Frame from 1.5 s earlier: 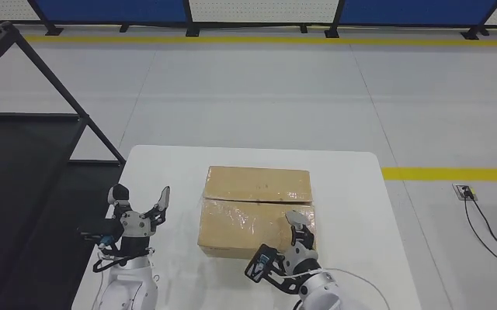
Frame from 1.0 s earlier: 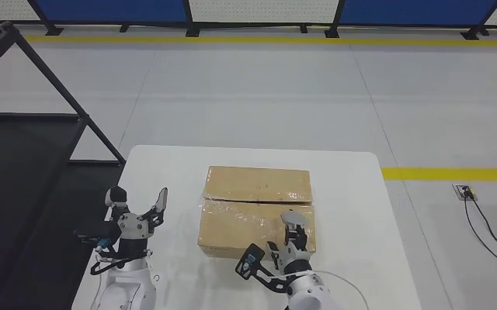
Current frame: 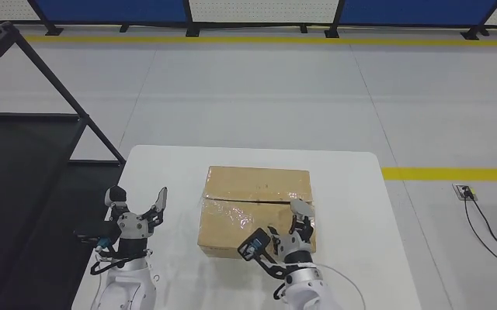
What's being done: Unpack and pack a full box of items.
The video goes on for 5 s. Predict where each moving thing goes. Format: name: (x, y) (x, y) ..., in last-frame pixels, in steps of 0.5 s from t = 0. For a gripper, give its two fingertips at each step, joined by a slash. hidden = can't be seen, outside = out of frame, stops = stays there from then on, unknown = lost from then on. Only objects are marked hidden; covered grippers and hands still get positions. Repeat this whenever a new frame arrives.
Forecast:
robot's left gripper: (110, 188)/(168, 189) (109, 188)/(167, 189) (110, 189)/(167, 190) (107, 191)/(165, 192) (112, 190)/(169, 192) (112, 190)/(169, 191) (115, 188)/(172, 189) (115, 188)/(171, 189) (119, 189)/(175, 191) (126, 194)/(182, 197) (123, 195)/(180, 197)
robot's right gripper: (267, 231)/(301, 199) (261, 233)/(297, 197) (261, 229)/(301, 194) (245, 240)/(281, 197) (249, 260)/(280, 214) (249, 263)/(277, 219) (253, 262)/(281, 214) (250, 255)/(282, 210) (249, 269)/(275, 217) (250, 258)/(284, 209) (257, 251)/(282, 216)

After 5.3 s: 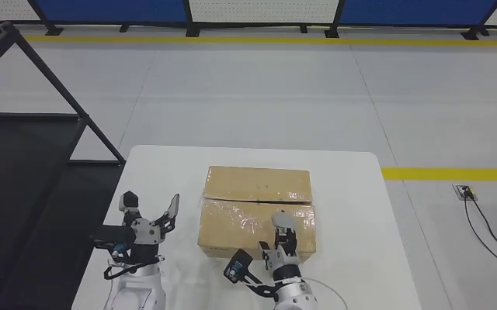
robot's right gripper: (260, 246)/(282, 211) (267, 239)/(293, 208) (260, 240)/(293, 206) (268, 236)/(305, 205) (275, 227)/(321, 200) (264, 238)/(305, 202) (258, 247)/(293, 205) (261, 250)/(295, 204) (255, 250)/(287, 206) (263, 237)/(298, 201) (259, 236)/(296, 199)

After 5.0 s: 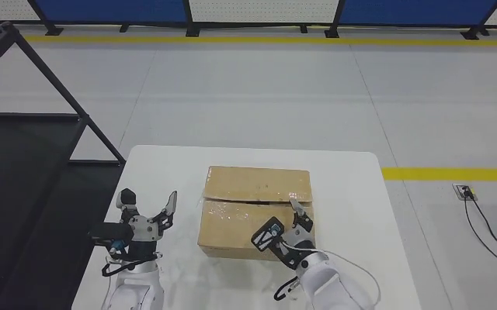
clear packing tape strip: (237, 215) (237, 215) (237, 215) (237, 215) (237, 215) (236, 214) (233, 213) (229, 212) (224, 211) (221, 209) (217, 207)
robot's left gripper: (121, 191)/(178, 193) (121, 191)/(178, 193) (121, 191)/(178, 192) (120, 191)/(177, 192) (122, 190)/(179, 192) (122, 189)/(179, 190) (122, 189)/(178, 190) (125, 195)/(179, 203) (152, 207)/(199, 233) (159, 204)/(204, 228) (162, 202)/(207, 226)
robot's right gripper: (259, 236)/(296, 199) (256, 244)/(288, 204) (264, 227)/(271, 218) (259, 234)/(268, 220) (260, 235)/(265, 225) (257, 235)/(262, 224) (258, 226)/(258, 226) (243, 223)/(243, 223) (240, 224)/(240, 224) (229, 219)/(229, 218) (222, 213)/(222, 212)

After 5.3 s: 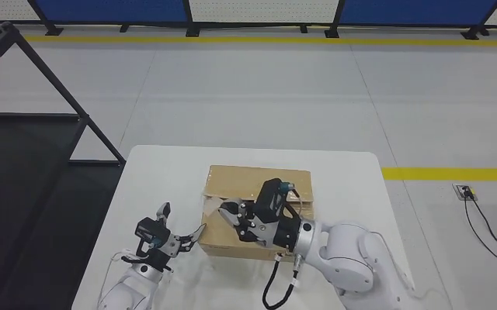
clear packing tape strip: (214, 206) (210, 199) (207, 191) (211, 185) (211, 184) (211, 171) stops
robot's left gripper: (164, 202)/(207, 227) (164, 204)/(207, 228) (162, 204)/(205, 229) (119, 199)/(168, 204) (119, 201)/(166, 204) (110, 199)/(157, 197) (110, 198)/(157, 194) (108, 196)/(155, 189) (115, 191)/(166, 186) (121, 191)/(172, 188) (123, 191)/(175, 189)
robot's right gripper: (217, 212)/(217, 211) (211, 210)/(212, 209) (211, 202)/(211, 201) (208, 187)/(208, 186) (207, 184)/(208, 184) (212, 165)/(212, 165) (217, 158)/(217, 158) (227, 153)/(228, 153) (227, 151)/(227, 151) (221, 150)/(221, 151) (218, 150)/(218, 150)

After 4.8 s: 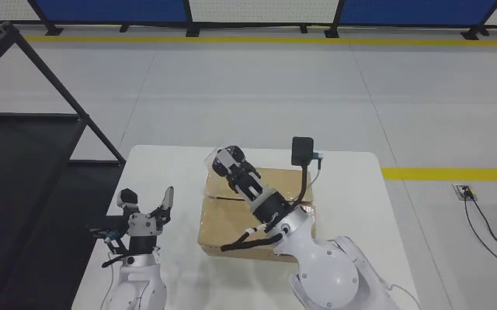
clear packing tape strip: (212, 168) (214, 168) (217, 167) (226, 167) (234, 173) (242, 178) (246, 183) (248, 186) (250, 189) (253, 193) (257, 196)
robot's left gripper: (122, 191)/(174, 188) (124, 191)/(175, 189) (139, 190)/(193, 193) (156, 188)/(208, 195) (167, 184)/(218, 194) (175, 184)/(225, 197) (179, 179)/(227, 192) (179, 178)/(227, 192) (181, 177)/(228, 191) stops
robot's right gripper: (218, 150)/(218, 150) (225, 150)/(226, 150) (229, 150)/(229, 150) (241, 152)/(241, 152) (256, 159)/(256, 159) (266, 170)/(266, 170) (268, 177)/(268, 177) (276, 176)/(276, 176) (280, 182)/(280, 183) (294, 187)/(294, 187) (305, 185)/(305, 186)

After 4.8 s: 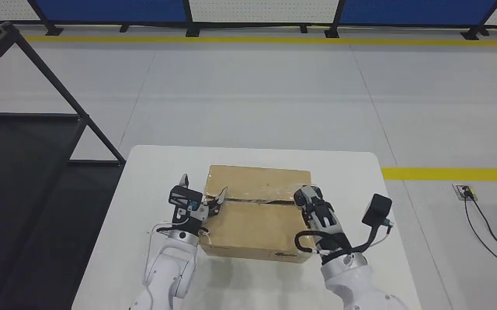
robot's left gripper: (181, 175)/(229, 189) (183, 174)/(230, 189) (183, 174)/(230, 189) (183, 174)/(230, 189) (183, 174)/(230, 189) (184, 174)/(231, 189) (185, 175)/(231, 190) (185, 175)/(232, 190) (179, 174)/(228, 188) (175, 174)/(225, 186) (152, 175)/(205, 181)
robot's right gripper: (303, 184)/(303, 185) (308, 190)/(308, 191) (314, 194)/(314, 194) (317, 194)/(318, 194) (310, 198)/(310, 198) (315, 199)/(315, 200) (313, 199)/(317, 207) (322, 187)/(329, 216) (335, 171)/(328, 196) (306, 183)/(306, 183) (282, 178)/(282, 178)

